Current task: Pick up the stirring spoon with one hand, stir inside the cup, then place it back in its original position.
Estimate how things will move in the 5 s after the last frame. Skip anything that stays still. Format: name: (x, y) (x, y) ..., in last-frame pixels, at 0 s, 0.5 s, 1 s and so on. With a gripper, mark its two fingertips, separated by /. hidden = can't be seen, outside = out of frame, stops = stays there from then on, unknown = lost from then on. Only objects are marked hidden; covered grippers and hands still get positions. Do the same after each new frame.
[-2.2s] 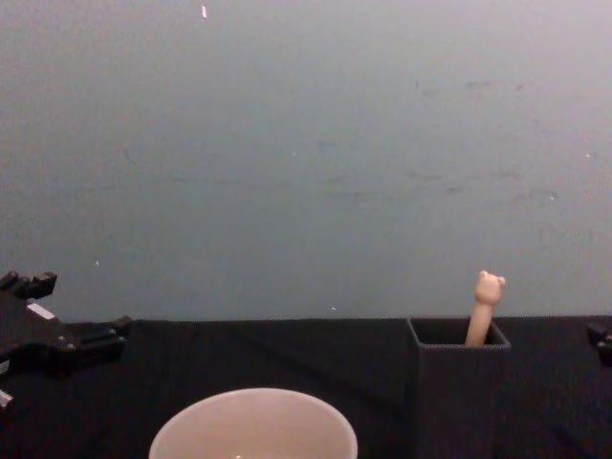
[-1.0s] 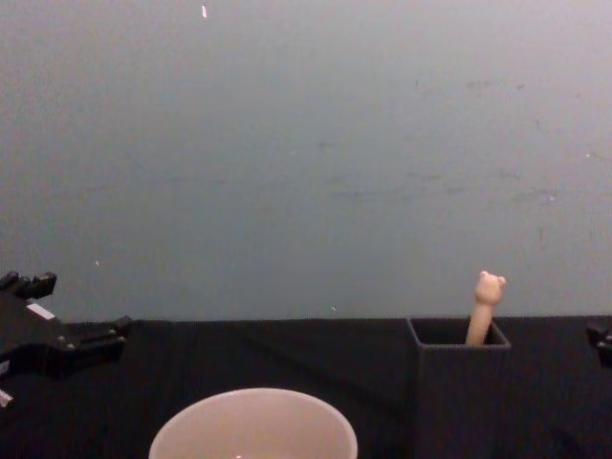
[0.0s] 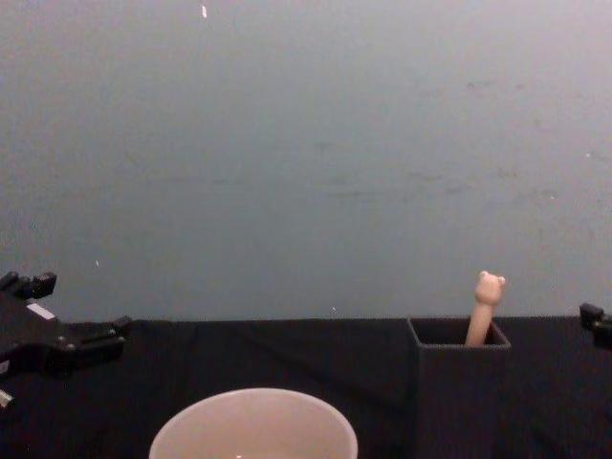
spoon with pink bear handle: (468, 369) (468, 369) (468, 369) (468, 369) (468, 369) (468, 369) (468, 369) (470, 368) (472, 365) (470, 363) (468, 326)
robot's right gripper: (592, 315)/outside (555, 300)/outside (504, 325)/(563, 308) (467, 309)/(526, 293) (448, 310)/(506, 293) (442, 311)/(498, 293) (441, 311)/(498, 293) (451, 306)/(486, 295) (466, 303)/(478, 299) (467, 303)/(478, 299) (449, 290)/(460, 286)

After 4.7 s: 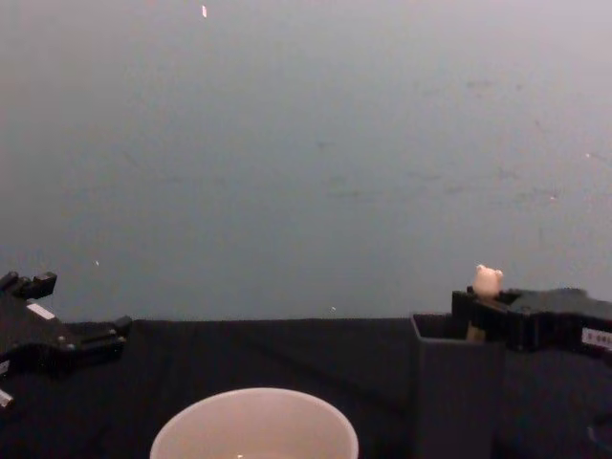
spoon with pink bear handle: (468, 362) (469, 302) (470, 242) (471, 182) (408, 203) (345, 224) (298, 298) (280, 356) (272, 380) (272, 387) (284, 393)
robot's right gripper: (463, 301)/(473, 298) (444, 273)/(455, 269) (453, 195)/(464, 190) (476, 111)/(487, 108) (429, 109)/(440, 106) (350, 147)/(360, 142) (289, 220)/(299, 211) (270, 296)/(279, 285) (257, 320)/(267, 308) (255, 329)/(265, 316) (266, 334)/(276, 321)

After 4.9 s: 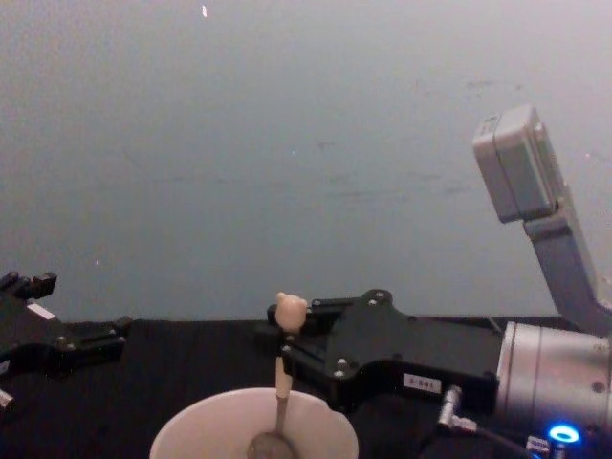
spoon with pink bear handle: (281, 391) (295, 403) (266, 415) (259, 397) (255, 380) (281, 388) (276, 403) (248, 406) (241, 400) (270, 389) (286, 391)
robot's right gripper: (263, 333)/(273, 320) (277, 345)/(287, 331) (249, 354)/(259, 340) (216, 343)/(227, 329) (235, 319)/(245, 307) (267, 330)/(277, 317) (265, 342)/(275, 329) (222, 343)/(233, 329) (212, 340)/(223, 327) (251, 322)/(261, 310) (274, 331)/(284, 318)

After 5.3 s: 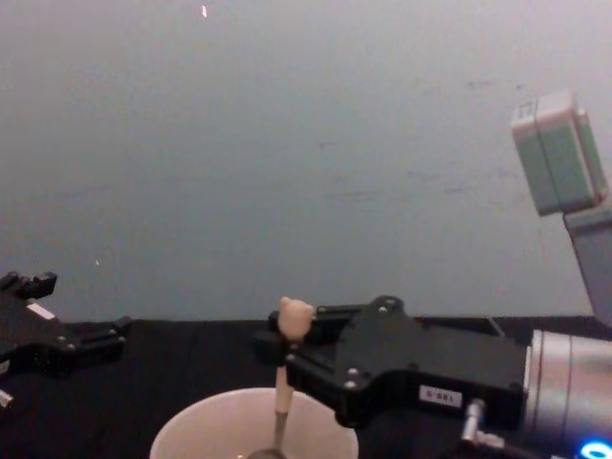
spoon with pink bear handle: (282, 402) (241, 410) (235, 394) (267, 387) (278, 365) (310, 285) (359, 198) (439, 174) (484, 193) (495, 225) (483, 256)
robot's right gripper: (265, 340)/(275, 326) (217, 350)/(229, 335) (209, 332)/(221, 319) (251, 329)/(261, 317) (260, 317)/(270, 306) (279, 209)/(290, 200) (343, 123)/(353, 115) (440, 106)/(449, 99) (497, 113)/(504, 107) (496, 154)/(503, 147) (482, 185)/(489, 177)

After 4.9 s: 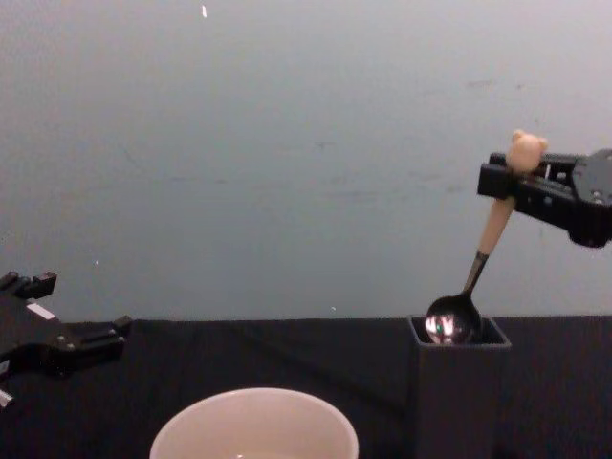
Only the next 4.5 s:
spoon with pink bear handle: (487, 243) (470, 307) (457, 354) (463, 361) (470, 369) stops
robot's right gripper: (486, 174)/(493, 167) (463, 241)/(469, 233) (446, 291)/(452, 282) (444, 302)/(451, 292) (437, 305)/(452, 284) (429, 316)/(459, 274) (432, 299)/(466, 254) (499, 206)/(558, 180) (494, 296)/(557, 269) (493, 299)/(555, 271)

